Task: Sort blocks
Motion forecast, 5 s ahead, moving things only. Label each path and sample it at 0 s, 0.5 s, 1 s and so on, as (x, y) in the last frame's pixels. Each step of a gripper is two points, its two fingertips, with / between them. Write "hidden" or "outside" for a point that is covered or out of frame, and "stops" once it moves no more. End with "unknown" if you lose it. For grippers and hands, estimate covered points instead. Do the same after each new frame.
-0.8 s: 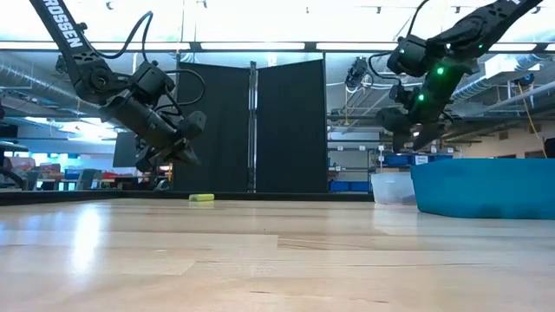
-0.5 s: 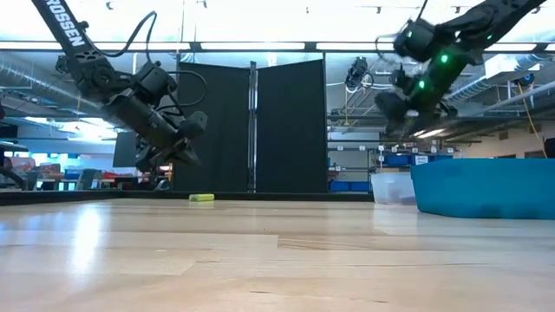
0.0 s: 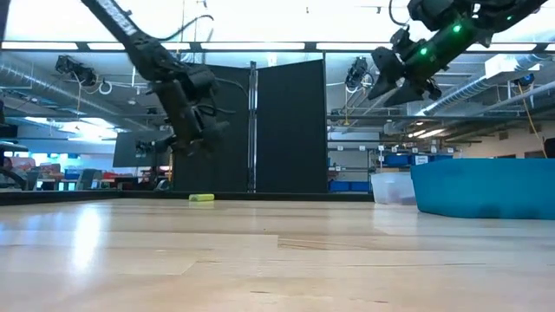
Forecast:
yellow block: (201, 198) (200, 196) (206, 196) (215, 196) (227, 196) (316, 131) (456, 49) hidden hidden hidden hidden
robot's left gripper: (200, 171)/(212, 170) (196, 194)/(212, 196) (194, 199)/(210, 202) (198, 205)/(202, 206) (214, 200)/(218, 200) (301, 137)/(304, 135) (426, 53)/(429, 44) outside outside outside outside
robot's right gripper: (368, 99)/(383, 106) (349, 65)/(360, 75) (349, 63)/(360, 73) (348, 61)/(360, 72) (346, 46)/(357, 59) outside outside outside outside outside outside

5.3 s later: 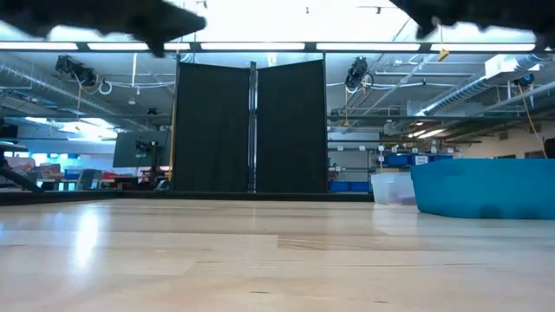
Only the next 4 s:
robot's left gripper: (216, 23)/(216, 23) (157, 67)/(157, 67) (150, 85)/(150, 85) (146, 87)/(146, 87) (146, 94)/(145, 93) stops
robot's right gripper: outside (428, 52)/(428, 52) (451, 60)/(451, 60) (458, 65)/(456, 65) stops

